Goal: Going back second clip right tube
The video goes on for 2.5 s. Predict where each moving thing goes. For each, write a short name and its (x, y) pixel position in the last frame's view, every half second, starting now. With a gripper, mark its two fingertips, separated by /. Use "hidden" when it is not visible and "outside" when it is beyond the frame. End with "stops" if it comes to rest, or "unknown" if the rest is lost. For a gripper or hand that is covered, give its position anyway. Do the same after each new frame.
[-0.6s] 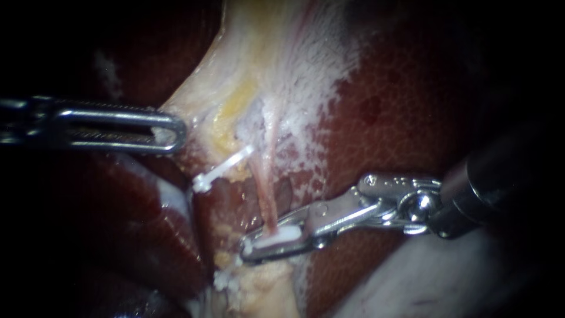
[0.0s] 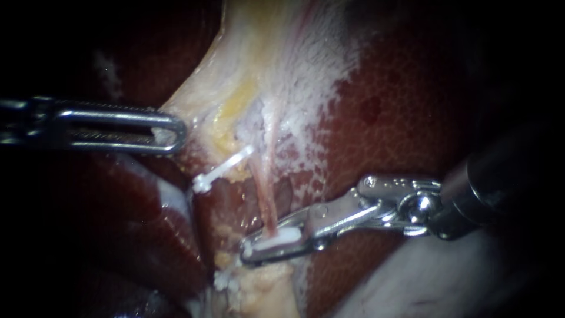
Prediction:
white surgical clip: (273, 239) (273, 236) (273, 236) (273, 235) (275, 232) (280, 230)
pale gallbladder tissue: (240, 91) (240, 91) (240, 91) (240, 91) (243, 88) (254, 88)
left gripper: (185, 129)/(183, 142) (185, 130)/(183, 142) (185, 130)/(183, 143) (184, 130)/(182, 142) (188, 124)/(185, 136) (216, 128)/(214, 140)
right gripper: (245, 243)/(243, 261) (256, 208)/(259, 260) (280, 190)/(287, 250) (328, 170)/(334, 234) (345, 161)/(351, 228) (347, 163)/(353, 230)

